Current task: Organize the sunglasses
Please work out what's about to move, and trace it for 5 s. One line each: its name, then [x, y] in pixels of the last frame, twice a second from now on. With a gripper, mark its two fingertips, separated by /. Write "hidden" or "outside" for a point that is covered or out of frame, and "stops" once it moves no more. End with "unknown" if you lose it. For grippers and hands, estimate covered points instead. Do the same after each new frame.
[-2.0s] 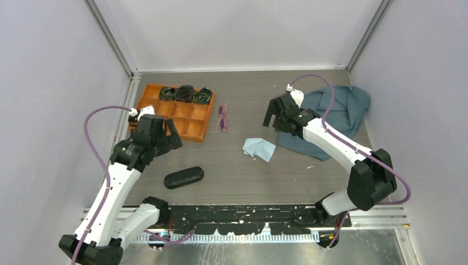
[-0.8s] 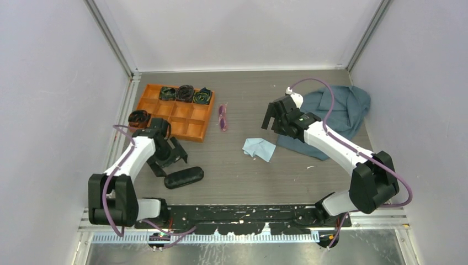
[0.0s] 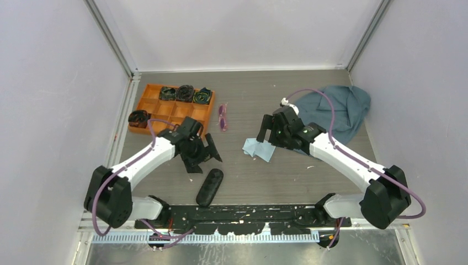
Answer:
black glasses case with tan lining: [210, 187] [210, 187] [223, 176] [237, 165] [241, 162] [241, 162] [241, 162] [241, 162] [238, 154] [233, 140] [220, 138]
robot's left gripper: [203, 171]/[220, 160] [186, 167]/[202, 154] [201, 193]/[216, 180] [233, 172]/[247, 159] [206, 153]/[221, 141] [184, 158]/[200, 145] [183, 158]/[200, 146] [185, 160]/[201, 147] [184, 161]/[200, 149] [188, 158]/[203, 146] [199, 143]/[208, 135]
robot's right gripper: [258, 139]/[278, 144] [237, 157]/[257, 160] [240, 157]/[260, 162] [246, 158]/[266, 162] [245, 161]/[264, 154] [238, 170]/[253, 158] [239, 170]/[250, 161] [239, 170]/[251, 159] [239, 169]/[250, 160] [231, 146]/[242, 143] [218, 141]/[224, 145]

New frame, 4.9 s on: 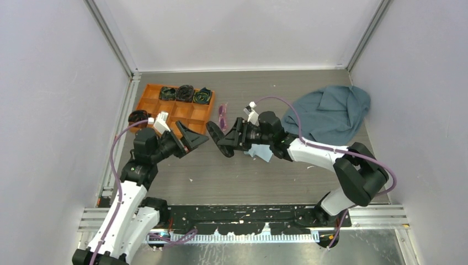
black glasses case with tan lining: [220, 139] [216, 133] [214, 130] [212, 131] [212, 132] [211, 132] [211, 132] [210, 132] [210, 127] [210, 123] [211, 121]
robot's left gripper: [197, 145]/[207, 137] [205, 135]/[210, 127] [205, 130]/[207, 122] [205, 128]/[207, 120] [205, 127]/[206, 121] [205, 127]/[206, 122] [205, 128]/[206, 122] [205, 128]/[205, 122] [203, 123]/[203, 119] [200, 120]/[199, 118] [199, 121]/[199, 121]
robot's right gripper: [219, 143]/[226, 146] [214, 132]/[216, 139] [215, 132]/[215, 139] [215, 133]/[214, 141] [214, 136]/[213, 143] [214, 136]/[213, 143] [214, 134]/[213, 142] [214, 134]/[212, 141] [216, 127]/[212, 136] [217, 121]/[212, 131] [218, 115]/[212, 127]

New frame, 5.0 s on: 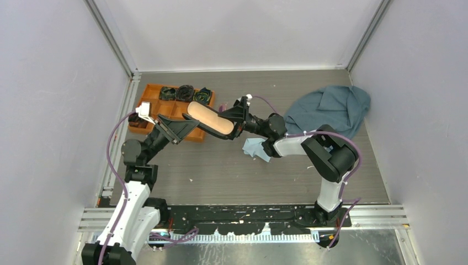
black glasses case with tan lining: [211, 121] [216, 146] [221, 171] [223, 183] stops
robot's left gripper: [199, 121]/[199, 121] [199, 123]/[199, 124] [197, 132]/[197, 132] [203, 130]/[203, 130] [198, 154]/[199, 153] [195, 193]/[201, 179] [199, 183]/[202, 168] [196, 190]/[202, 175] [192, 186]/[202, 172] [194, 190]/[206, 178] [203, 186]/[212, 173]
robot's right gripper: [218, 115]/[212, 127] [217, 113]/[212, 125] [215, 119]/[212, 128] [229, 123]/[227, 133] [238, 141]/[248, 146] [242, 150]/[253, 155] stops

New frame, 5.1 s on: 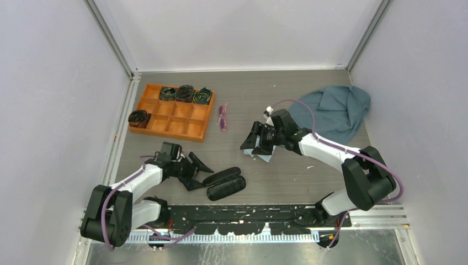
black glasses case with tan lining: [224, 184] [229, 181] [205, 170] [187, 161] [193, 168] [203, 170] [213, 172] stops
robot's left gripper: [204, 185]/[212, 172] [209, 176]/[211, 172] [207, 150]/[207, 149] [195, 139]/[195, 139] [220, 158]/[220, 157] [236, 149]/[247, 146] [204, 155]/[215, 150] [202, 165]/[213, 161] [199, 166]/[210, 162] [202, 175]/[204, 174] [201, 168]/[209, 164]
robot's right gripper: [241, 148]/[251, 153] [242, 151]/[253, 155] [248, 144]/[260, 148] [254, 141]/[266, 144] [257, 140]/[270, 144] [263, 140]/[276, 143] [246, 156]/[259, 158] [240, 164]/[253, 166] [233, 176]/[246, 174] [229, 178]/[241, 176] [229, 181]/[239, 178]

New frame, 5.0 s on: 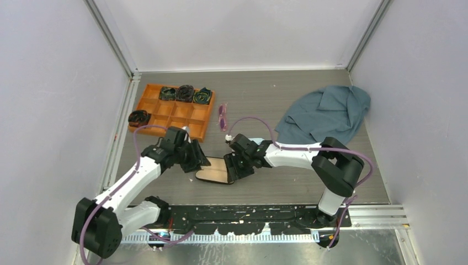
black glasses case with tan lining: [216, 170] [219, 176] [224, 177] [224, 177] [225, 177] [229, 174] [229, 174] [229, 174] [229, 174] [230, 174] [233, 172]
robot's left gripper: [201, 168]/[209, 163] [200, 164]/[208, 160] [200, 163]/[209, 159] [202, 165]/[211, 162] [205, 166]/[213, 163] [208, 177]/[216, 174] [208, 175]/[216, 172] [212, 161]/[219, 158] [214, 153]/[219, 152] [214, 162]/[215, 162] [213, 159]/[216, 158]
robot's right gripper: [229, 181]/[239, 178] [235, 174]/[246, 169] [239, 170]/[253, 164] [242, 179]/[256, 174] [240, 190]/[253, 185] [244, 171]/[257, 170] [245, 168]/[258, 167] [247, 161]/[260, 160] [257, 141]/[271, 142] [258, 143]/[272, 143] [261, 145]/[273, 145]

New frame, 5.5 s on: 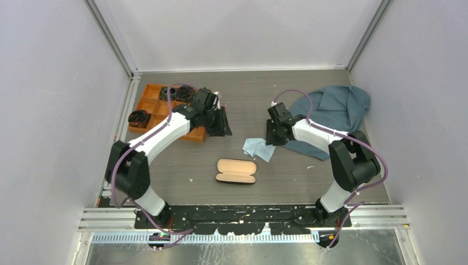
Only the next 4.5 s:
robot's left gripper: [225, 135]/[231, 134] [247, 139]/[251, 138] [248, 138]/[252, 138] [253, 142]/[257, 143] [253, 143]/[254, 143] [253, 142]/[253, 142] [245, 137]/[246, 137] [247, 142]/[252, 143] [243, 138]/[247, 139] [242, 129]/[246, 129]
robot's right gripper: [268, 144]/[274, 144] [281, 142]/[285, 143] [296, 127]/[301, 129] [286, 130]/[293, 133] [273, 145]/[279, 148] [274, 143]/[274, 143] [268, 136]/[268, 136] [267, 135]/[267, 135] [272, 130]/[275, 131] [268, 133]/[270, 134]

